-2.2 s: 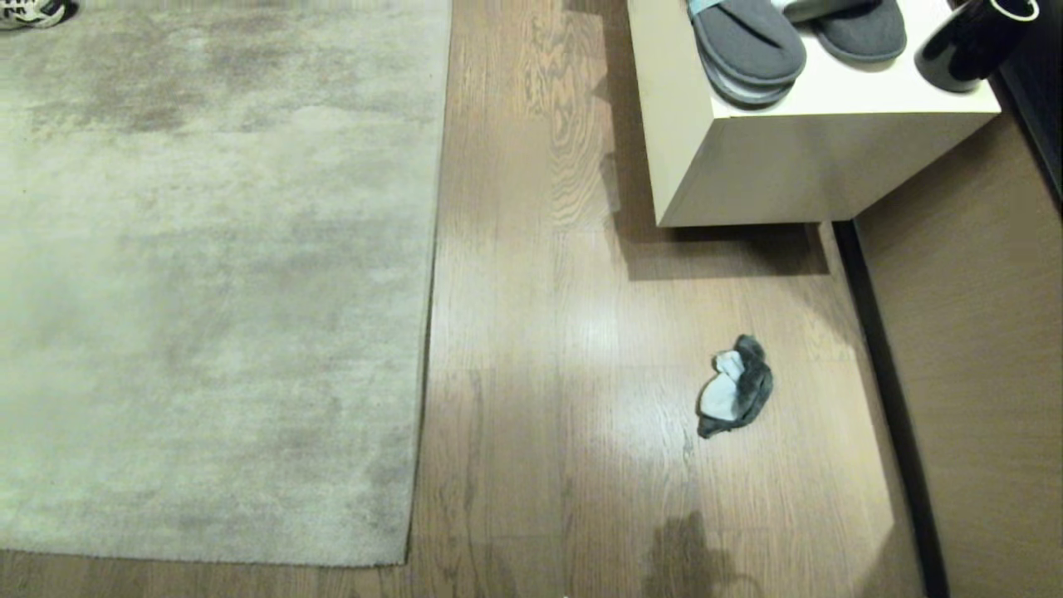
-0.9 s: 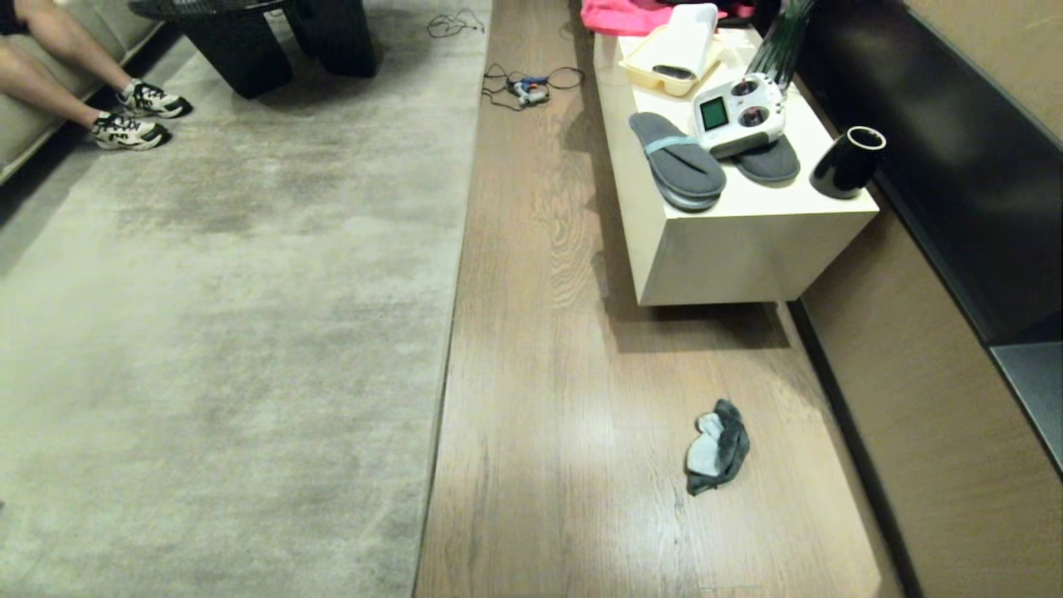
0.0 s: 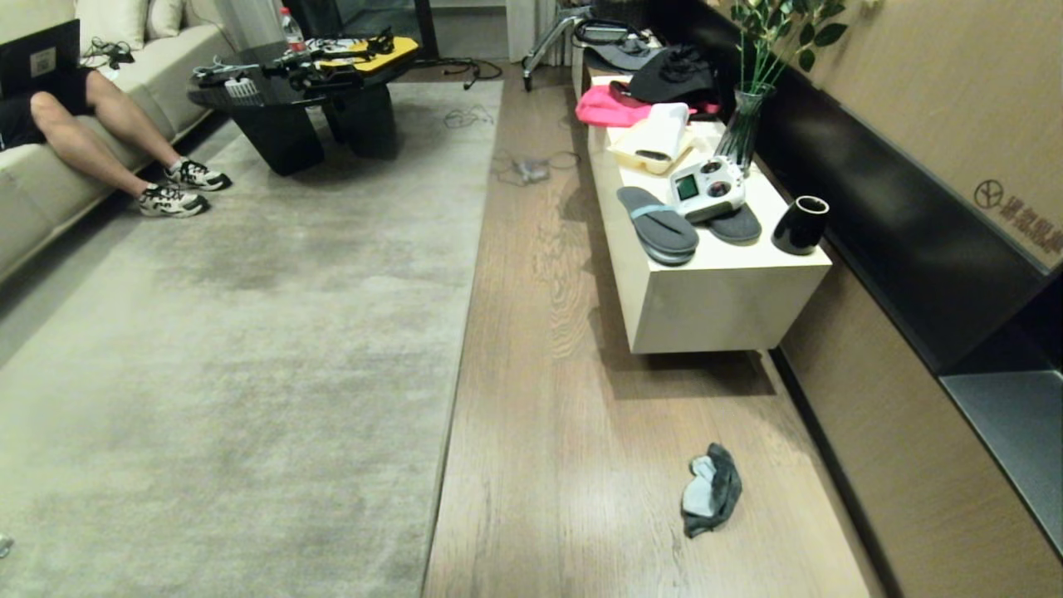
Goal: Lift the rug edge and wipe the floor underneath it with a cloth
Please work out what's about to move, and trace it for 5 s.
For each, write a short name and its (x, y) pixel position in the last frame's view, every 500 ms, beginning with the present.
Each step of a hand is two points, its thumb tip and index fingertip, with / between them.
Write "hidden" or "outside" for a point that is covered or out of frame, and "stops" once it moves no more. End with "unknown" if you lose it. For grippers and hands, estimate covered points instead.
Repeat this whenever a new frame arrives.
hand on the left: outside outside outside outside (42, 135)/(35, 141) (45, 143)/(49, 151) (54, 160)/(65, 167) (64, 178)/(75, 184) (72, 195)/(83, 201) (79, 208)/(90, 214) (84, 213)/(94, 220)
hand on the right: outside outside outside outside outside (20, 146)/(30, 148) (31, 155)/(41, 159) (47, 171)/(59, 177) (58, 189)/(73, 195) (66, 201)/(80, 208) (70, 207)/(84, 213)

